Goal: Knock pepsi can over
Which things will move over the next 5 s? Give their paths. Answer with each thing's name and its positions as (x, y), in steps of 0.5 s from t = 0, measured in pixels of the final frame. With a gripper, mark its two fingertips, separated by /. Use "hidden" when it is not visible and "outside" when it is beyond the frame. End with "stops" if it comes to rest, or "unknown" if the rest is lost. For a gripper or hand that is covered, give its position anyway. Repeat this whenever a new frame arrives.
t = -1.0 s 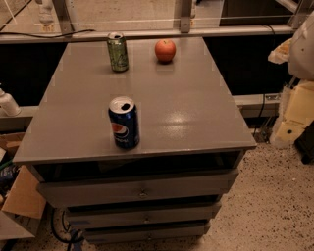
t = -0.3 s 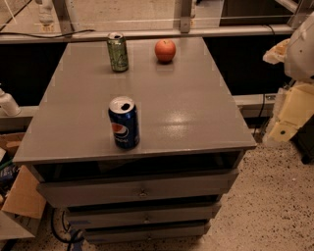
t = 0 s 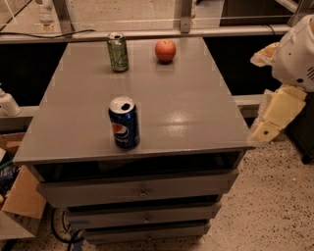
blue pepsi can: (124, 123) (124, 123) (124, 123) (124, 123) (124, 123) (124, 123) (124, 123) (124, 123) (124, 123) (123, 117) (123, 106)
robot gripper: (254, 142)/(253, 60) (224, 143)/(228, 65) (205, 145)/(213, 70) (192, 148)/(203, 75) (179, 151)/(192, 81) (158, 155)/(177, 90) (139, 154)/(164, 95) (128, 148)/(157, 94) (118, 141)/(150, 93) (112, 128)/(147, 85) (108, 109)/(146, 72)

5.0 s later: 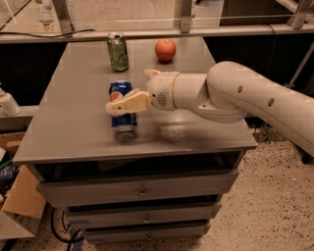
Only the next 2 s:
blue pepsi can: (123, 106) (120, 98) stops
robot gripper: (108, 109)/(146, 72) (106, 95)/(145, 62) (115, 99)/(154, 65) (133, 106)/(169, 69) (162, 109)/(192, 68)

